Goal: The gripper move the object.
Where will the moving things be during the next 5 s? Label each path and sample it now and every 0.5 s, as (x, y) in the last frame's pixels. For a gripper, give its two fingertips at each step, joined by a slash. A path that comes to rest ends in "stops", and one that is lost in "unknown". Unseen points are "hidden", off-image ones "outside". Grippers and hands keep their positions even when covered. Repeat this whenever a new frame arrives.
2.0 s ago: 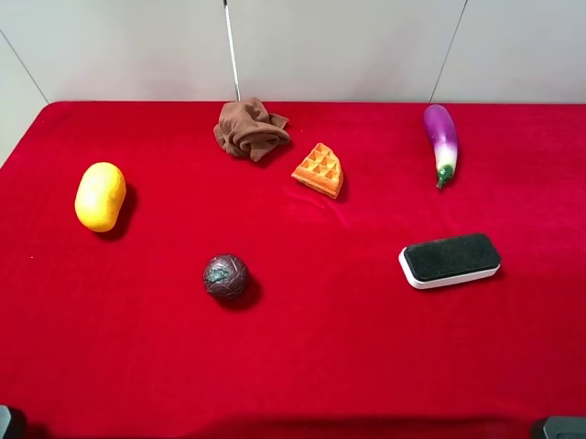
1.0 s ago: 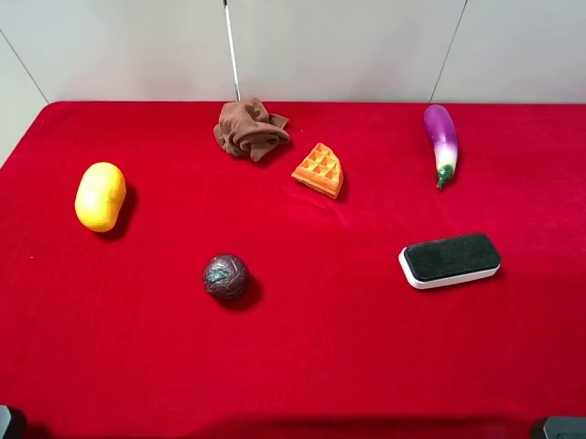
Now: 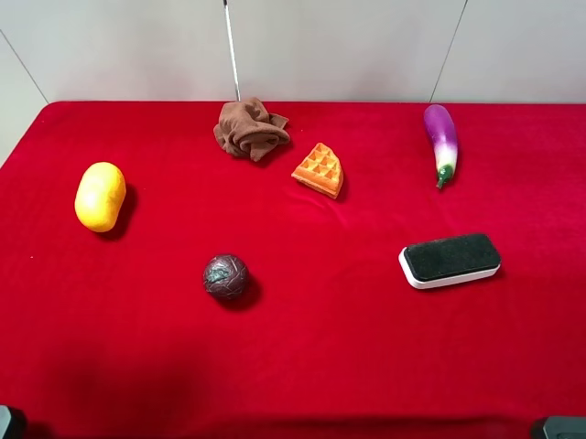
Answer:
yellow mango: (100, 197) (100, 197) (100, 197) (100, 197) (100, 197) (100, 197) (100, 197) (99, 192) (96, 181) (97, 167) (146, 170)
black robot gripper: outside outside (3, 137)/(63, 143) (28, 161)/(100, 169) (58, 181)/(123, 186) (71, 193)/(131, 197) (80, 200)/(131, 204) (81, 193)/(125, 199) (77, 181)/(124, 187) (76, 168)/(127, 175) (124, 169)/(176, 177)

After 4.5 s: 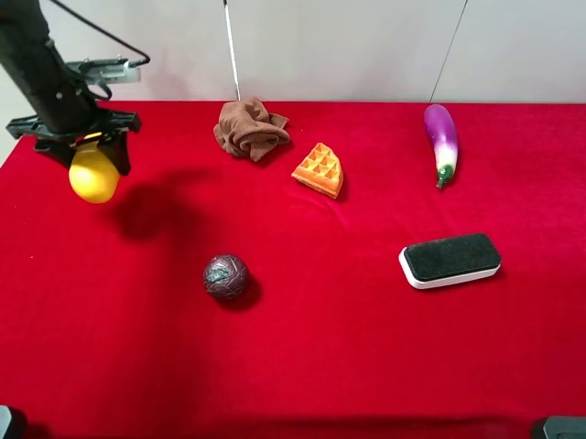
yellow mango: (95, 167) (144, 170) (193, 173) (241, 179) (285, 198) (323, 218) (334, 242) (344, 266) (345, 269) stops
black robot gripper: (74, 168)/(125, 175) (122, 169)/(174, 177) (170, 170)/(224, 180) (218, 174)/(272, 186) (263, 191)/(317, 205) (302, 210)/(354, 225) (312, 235)/(361, 250) (323, 260)/(369, 276) (322, 261)/(372, 280) (319, 256)/(383, 282) (317, 243)/(396, 275)

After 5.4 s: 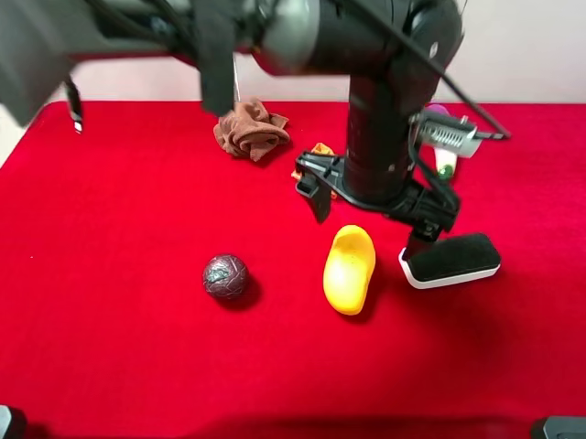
black robot gripper: (320, 222)/(406, 259) (315, 172)/(408, 221) (309, 97)/(418, 151) (188, 148)/(279, 187) (68, 200)/(140, 224) (0, 229)/(62, 244) outside outside outside outside outside

